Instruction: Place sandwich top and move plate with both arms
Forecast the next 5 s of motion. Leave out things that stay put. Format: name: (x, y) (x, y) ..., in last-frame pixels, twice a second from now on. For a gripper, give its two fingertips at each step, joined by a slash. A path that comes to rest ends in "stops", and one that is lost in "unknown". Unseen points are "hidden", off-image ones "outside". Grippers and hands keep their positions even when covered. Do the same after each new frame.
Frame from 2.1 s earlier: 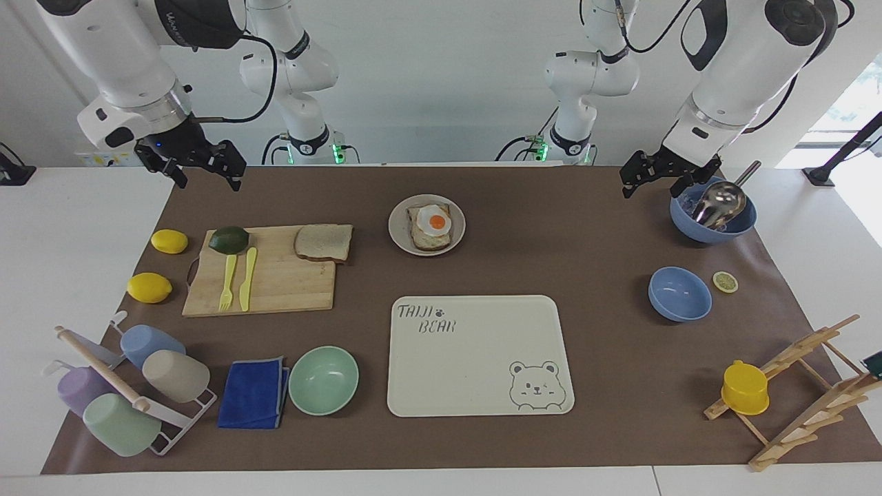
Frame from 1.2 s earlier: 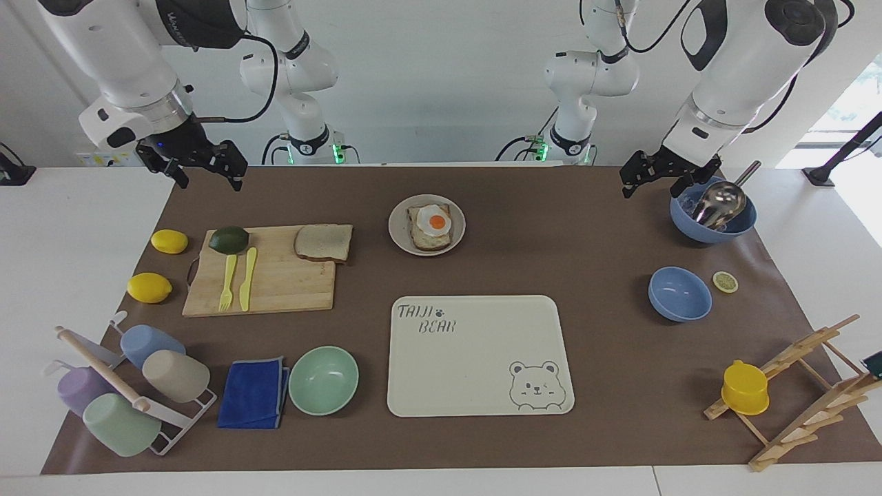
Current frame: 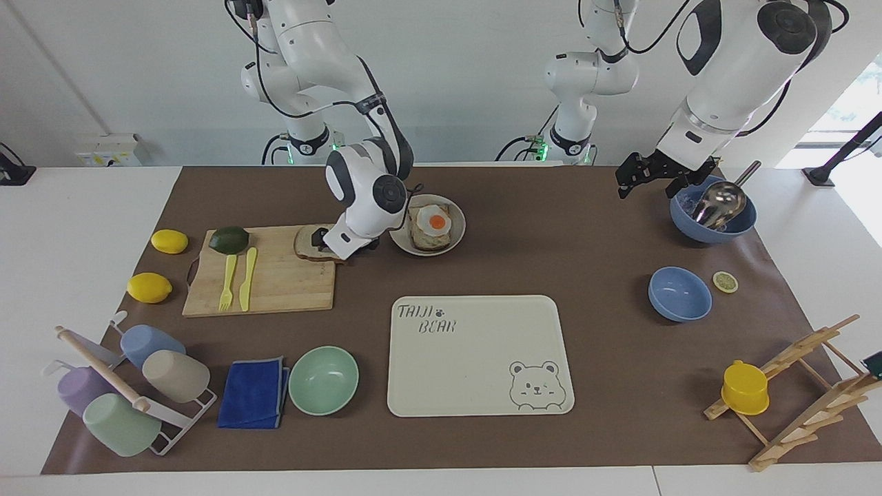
plain bread slice: (321, 242) (319, 242) (347, 236) (407, 224) (426, 223) stops
robot's left gripper: (625, 195)/(670, 193) (632, 194)/(676, 192) (632, 194)/(676, 192) (633, 194)/(677, 192) (634, 194)/(678, 191) (623, 198)/(666, 195) (540, 194)/(578, 193) (477, 204)/(511, 205) (461, 218)/(488, 220) (460, 223)/(479, 224) (460, 223)/(472, 223)
robot's right gripper: (322, 249)/(356, 251) (324, 246)/(346, 247) (354, 237)/(362, 237) (418, 217)/(423, 216) (439, 221)/(446, 221) (429, 228)/(465, 229) (319, 209)/(365, 216) (205, 191)/(253, 195) (206, 187)/(254, 190) (185, 187)/(232, 191) (182, 187)/(229, 191)

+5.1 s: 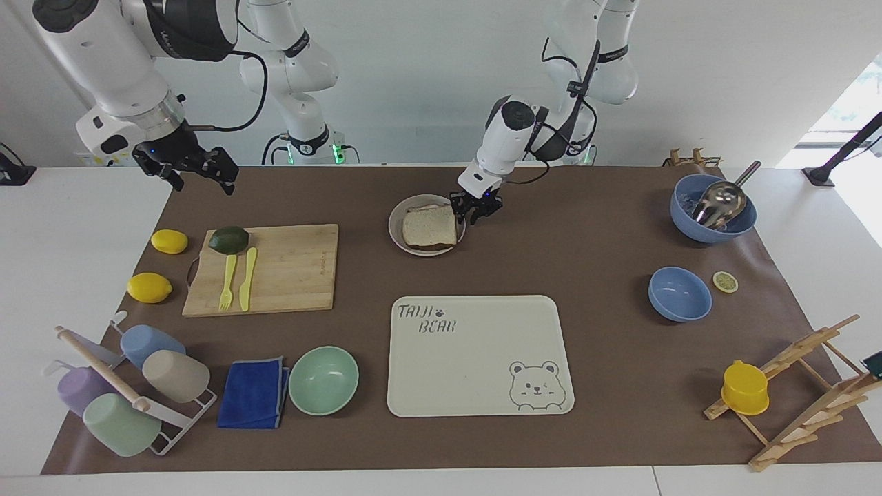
plain bread slice: (429, 226) (429, 227) (434, 239) (466, 266) (488, 306) (487, 345) stops
round pale plate: (426, 225) (426, 225) (434, 235) (462, 260) (481, 298) (481, 337) stops
toast with fried egg: (430, 227) (430, 227) (435, 237) (465, 260) (484, 299) (482, 337) stops
robot's left gripper: (460, 223)/(471, 223) (459, 224)/(461, 224) (468, 230)/(469, 230) (506, 252)/(507, 252) (530, 311)/(531, 311) (523, 325)/(525, 324) (520, 324)/(540, 319) (592, 278)/(627, 270) (644, 199)/(685, 196) (642, 177)/(688, 178) (647, 188)/(693, 189)
robot's right gripper: (182, 187)/(229, 191) (194, 188)/(243, 190) stops

